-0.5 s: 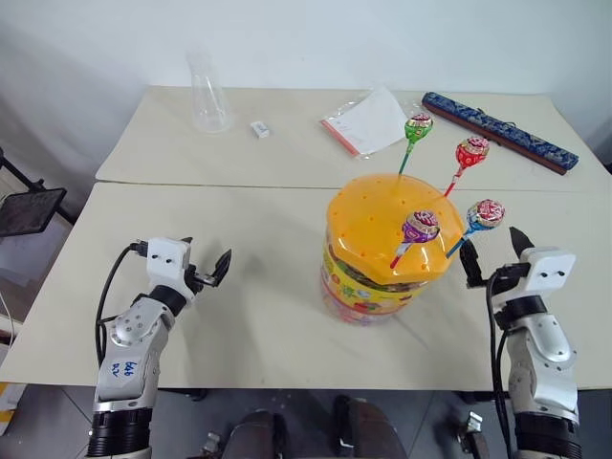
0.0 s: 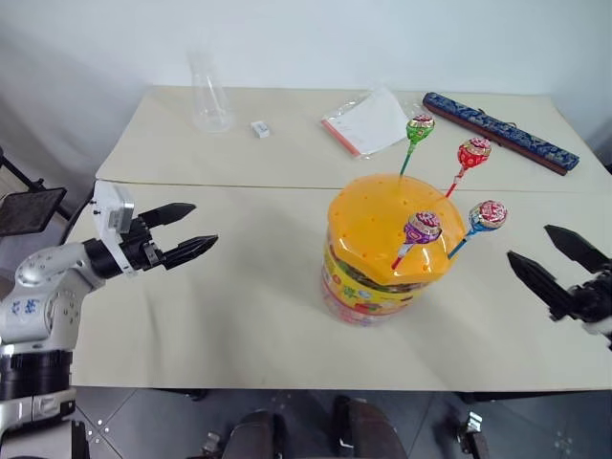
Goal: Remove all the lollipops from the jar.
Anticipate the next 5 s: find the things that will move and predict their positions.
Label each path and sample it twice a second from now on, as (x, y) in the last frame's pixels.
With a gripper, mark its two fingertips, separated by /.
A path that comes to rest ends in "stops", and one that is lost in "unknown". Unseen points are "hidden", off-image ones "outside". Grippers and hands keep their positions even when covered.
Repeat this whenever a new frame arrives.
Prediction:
purple lollipop: (417, 235) (422, 235) (428, 235) (427, 237) (426, 240) (362, 148) (238, 212) (191, 289) (188, 288) hidden hidden
left gripper: (196, 206)/(218, 236) (279, 209)/(288, 257) (363, 212)/(357, 277) (427, 219)/(417, 289) (415, 249)/(415, 269) (363, 170)/(367, 178) (239, 225)/(243, 229) (180, 293)/(185, 298) (157, 277)/(171, 292) (201, 253)/(207, 282) (246, 230)/(242, 272)
right gripper: (508, 251)/(545, 226) (516, 292)/(553, 253) (524, 332)/(561, 280) (528, 359)/(566, 297) (521, 347)/(554, 275) (519, 341)/(549, 261) (474, 399)/(486, 297) (471, 371)/(482, 291) (491, 312)/(515, 256) (475, 287)/(492, 250) (459, 263)/(468, 244)

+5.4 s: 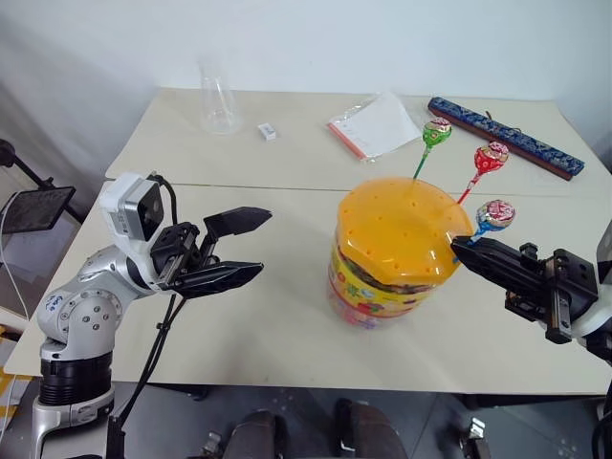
blue lollipop: (489, 224) (572, 197) (536, 319) (537, 314) stops
red lollipop: (469, 161) (469, 161) (469, 161) (469, 161) (491, 167) (565, 138) (604, 234) (573, 271) (563, 274) stops
green lollipop: (416, 138) (416, 138) (416, 138) (416, 138) (416, 138) (416, 138) (416, 138) (416, 138) (432, 131) (452, 122) (519, 78)
left gripper: (273, 214)/(264, 266) (286, 203)/(284, 258) (295, 219)/(295, 273) (273, 178)/(279, 220) (252, 196)/(250, 229) (265, 185)/(259, 225) (290, 238)/(282, 294) (295, 252)/(286, 313) (288, 228)/(282, 280) (281, 198)/(277, 239) (278, 169)/(274, 206)
right gripper: (450, 245)/(454, 238) (541, 214)/(546, 208) (535, 325)/(543, 320) (507, 236)/(529, 212) (453, 198)/(475, 169) (533, 148)/(541, 138) (595, 248)/(600, 241) (570, 283)/(598, 271) (525, 234)/(551, 222) (482, 170)/(496, 160) (496, 79)/(501, 74)

